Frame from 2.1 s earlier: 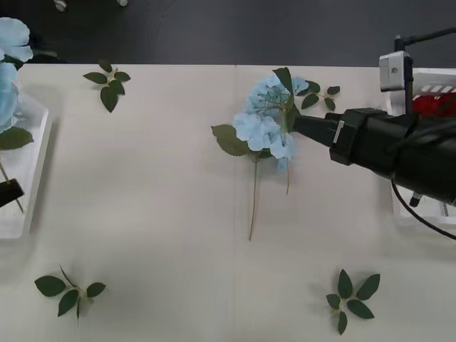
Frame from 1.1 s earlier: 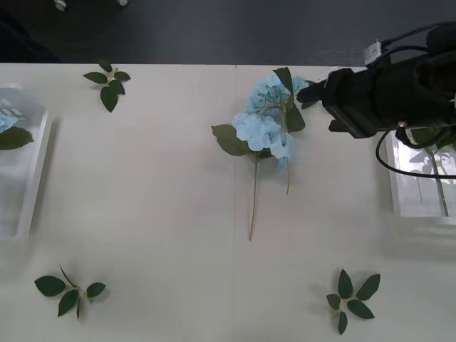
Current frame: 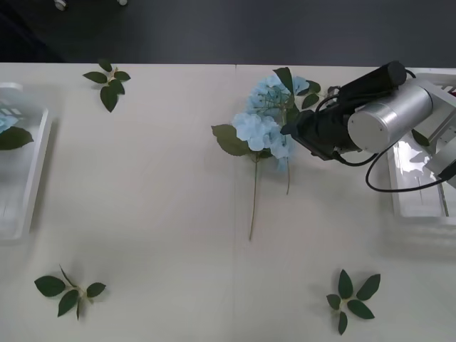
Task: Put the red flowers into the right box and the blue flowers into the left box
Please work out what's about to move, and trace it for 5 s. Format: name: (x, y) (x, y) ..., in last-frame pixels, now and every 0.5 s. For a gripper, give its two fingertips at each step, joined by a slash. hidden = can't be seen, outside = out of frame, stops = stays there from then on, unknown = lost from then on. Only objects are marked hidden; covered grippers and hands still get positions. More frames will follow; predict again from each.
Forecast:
blue hydrangea flower: (279, 108) (279, 108) (279, 110) (279, 109) (285, 107) (288, 108) (285, 108) (283, 108) (283, 109) (282, 109) (286, 101)
robot's left gripper: outside outside outside (51, 170)/(32, 151) (98, 187)/(83, 148) (119, 187)/(112, 149) (79, 178)/(79, 137) (63, 180)/(62, 138) (64, 180)/(62, 138) (66, 175)/(62, 133) (68, 175)/(64, 134)
robot's right gripper: (283, 131)/(309, 150) (283, 134)/(309, 153) (281, 144)/(308, 162) (281, 151)/(308, 167) (291, 145)/(319, 161) (296, 151)/(323, 167) (296, 148)/(323, 164) (292, 139)/(320, 151) (288, 146)/(316, 156) stops

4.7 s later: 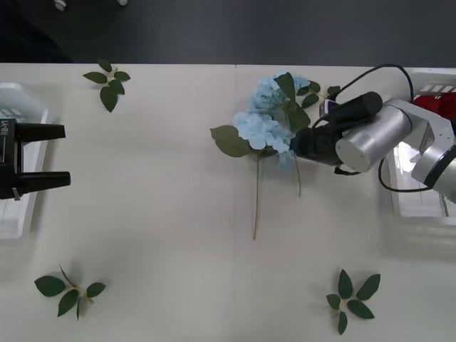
blue hydrangea flower: (282, 109) (288, 95) (294, 82) (298, 59) (299, 21) (236, 33) (195, 33) (179, 32) (163, 41) (144, 52) (140, 54)
robot's left gripper: (68, 175)/(64, 134) (68, 175)/(64, 133) (68, 175)/(65, 132) (68, 176)/(66, 133) (84, 176)/(81, 134) (99, 180)/(96, 139) (99, 179)/(97, 138) (117, 195)/(119, 153) (142, 198)/(142, 158) (176, 184)/(170, 147) (190, 180)/(185, 154)
robot's right gripper: (288, 147)/(317, 155) (293, 149)/(309, 153) (299, 151)/(299, 151) (293, 92)/(293, 92) (294, 79)/(295, 79) (224, 102)/(224, 102) (165, 107)/(165, 107) (176, 112)/(176, 112) (172, 113)/(172, 113) (160, 134)/(160, 134) (160, 134)/(160, 134)

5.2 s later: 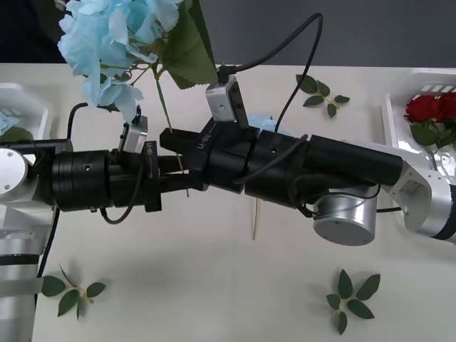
blue hydrangea flower: (140, 54) (130, 64) (86, 57) (29, 67) (2, 100) hidden hidden hidden (1, 127) (9, 128) (47, 152)
robot's left gripper: (198, 177)/(196, 164) (199, 172)/(199, 172) (188, 166)/(188, 166) (117, 164)/(117, 164) (27, 189)/(26, 189) outside outside outside outside outside outside
robot's right gripper: (160, 134)/(160, 134) (158, 135)/(161, 132) (151, 142)/(175, 117) (226, 103)/(248, 90) (269, 117)/(292, 125) (253, 147)/(282, 164) (248, 172)/(288, 186) (252, 183)/(290, 195) (263, 184)/(300, 190) (248, 192)/(285, 194) (238, 196)/(275, 198)

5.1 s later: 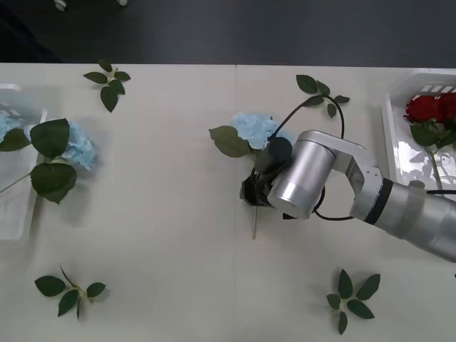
blue hydrangea flower: (255, 147) (255, 147) (257, 145) (273, 124) (298, 55) (294, 18) (250, 21) (197, 33) (143, 46) (126, 54) (120, 60)
robot's left gripper: outside outside (5, 204)/outside (19, 205)/(14, 175) (42, 212)/(41, 171) (67, 223)/(71, 178) (89, 207)/(90, 163) (117, 209)/(117, 168) (148, 205)/(146, 164) (167, 202)/(163, 167) (171, 184)/(171, 183)
robot's right gripper: (241, 195)/(278, 197) (246, 197)/(282, 199) (260, 190)/(276, 190) (267, 176)/(267, 176) (286, 115)/(286, 115) (263, 73)/(263, 73) (218, 104)/(218, 104) (180, 128)/(180, 128) (154, 132)/(154, 132) (143, 141)/(143, 141) (143, 141)/(143, 141)

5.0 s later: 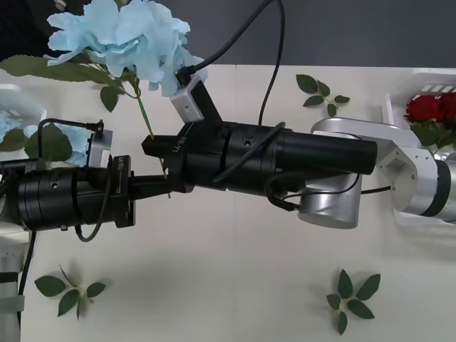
blue hydrangea flower: (120, 60) (119, 57) (75, 53) (23, 78) hidden hidden hidden hidden hidden hidden hidden
robot's left gripper: (171, 184)/(171, 183) (170, 181)/(170, 180) (142, 178)/(142, 178) (40, 202)/(40, 202) outside outside outside outside outside outside (10, 167)/outside
robot's right gripper: (143, 141)/(143, 141) (132, 159)/(148, 139) (133, 146)/(164, 111) (237, 63)/(270, 64) (329, 108)/(368, 122) (357, 116)/(399, 133) (364, 109)/(403, 130) (357, 108)/(391, 131) (356, 110)/(390, 132) (332, 118)/(360, 108) (342, 162)/(352, 128)

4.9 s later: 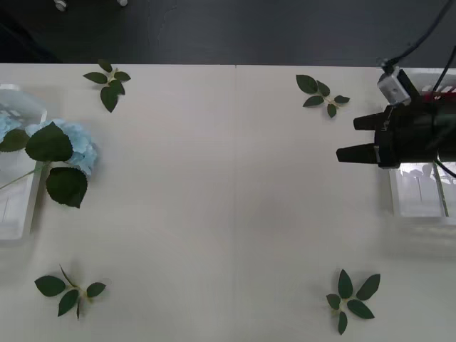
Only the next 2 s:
robot's left gripper: outside (57, 190)/(26, 181) (82, 200)/(57, 169) (91, 209)/(75, 160) (89, 216)/(76, 162)
robot's right gripper: (338, 153)/(352, 126) (361, 187)/(360, 146) (380, 193)/(375, 158) (386, 195)/(379, 162) (387, 197)/(379, 163)

